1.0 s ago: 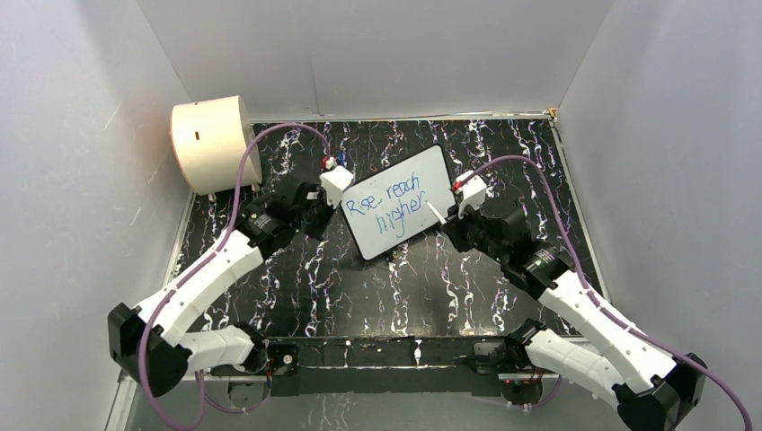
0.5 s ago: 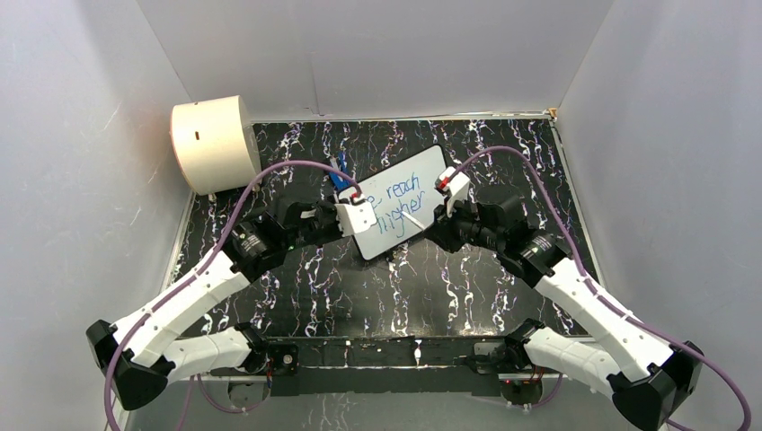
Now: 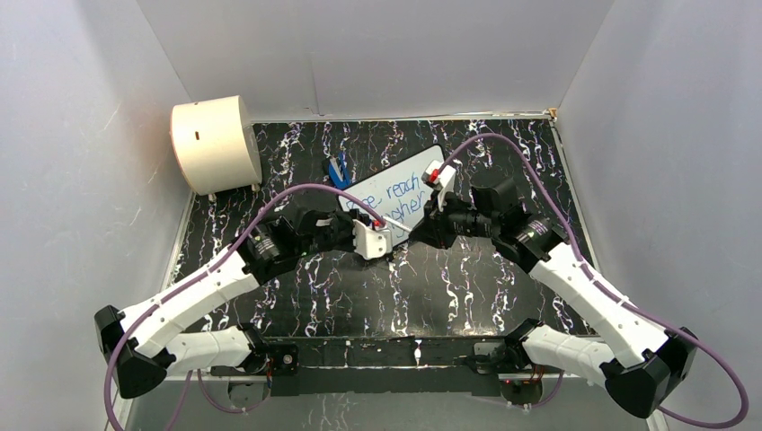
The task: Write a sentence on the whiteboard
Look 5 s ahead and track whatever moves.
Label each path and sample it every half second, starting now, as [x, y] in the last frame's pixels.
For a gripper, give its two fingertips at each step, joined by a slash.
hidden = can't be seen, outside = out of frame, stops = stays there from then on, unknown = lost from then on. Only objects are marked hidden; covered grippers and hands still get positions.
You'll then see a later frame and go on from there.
white marker pen: [407, 229] [405, 235] [405, 235] hidden hidden hidden [402, 232] [441, 225] hidden hidden hidden
blue marker cap: hidden hidden hidden hidden hidden hidden [383, 220] [429, 208] hidden hidden hidden
robot's left gripper: [362, 218]/[362, 222] [365, 219]/[365, 223] [366, 220]/[366, 224] [367, 220]/[367, 224] [375, 234]/[374, 238] [377, 240]/[377, 244] [403, 238]/[403, 239] [348, 186]/[362, 205] [277, 183]/[314, 191] [250, 193]/[289, 190] [240, 200]/[279, 196]
robot's right gripper: [409, 233]/[411, 231] [404, 238]/[406, 235] [404, 238]/[405, 236] [403, 239]/[404, 236] [398, 246]/[399, 244] [396, 252]/[397, 250] [396, 238]/[398, 236] [439, 223]/[442, 222] [473, 231]/[476, 231] [484, 239]/[487, 239] [479, 240]/[491, 244]

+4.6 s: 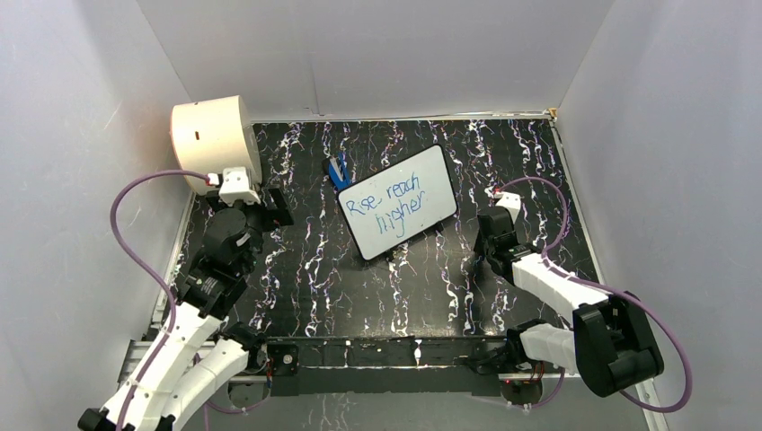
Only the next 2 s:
robot's left gripper: [246, 194]/[285, 190] [238, 204]/[277, 200] [224, 214]/[262, 210] [213, 221]/[251, 218] [208, 221]/[245, 215]
robot's right gripper: [484, 240]/[487, 241] [477, 238]/[495, 243] [490, 212]/[524, 222] [532, 209]/[571, 222] [533, 214]/[572, 227]

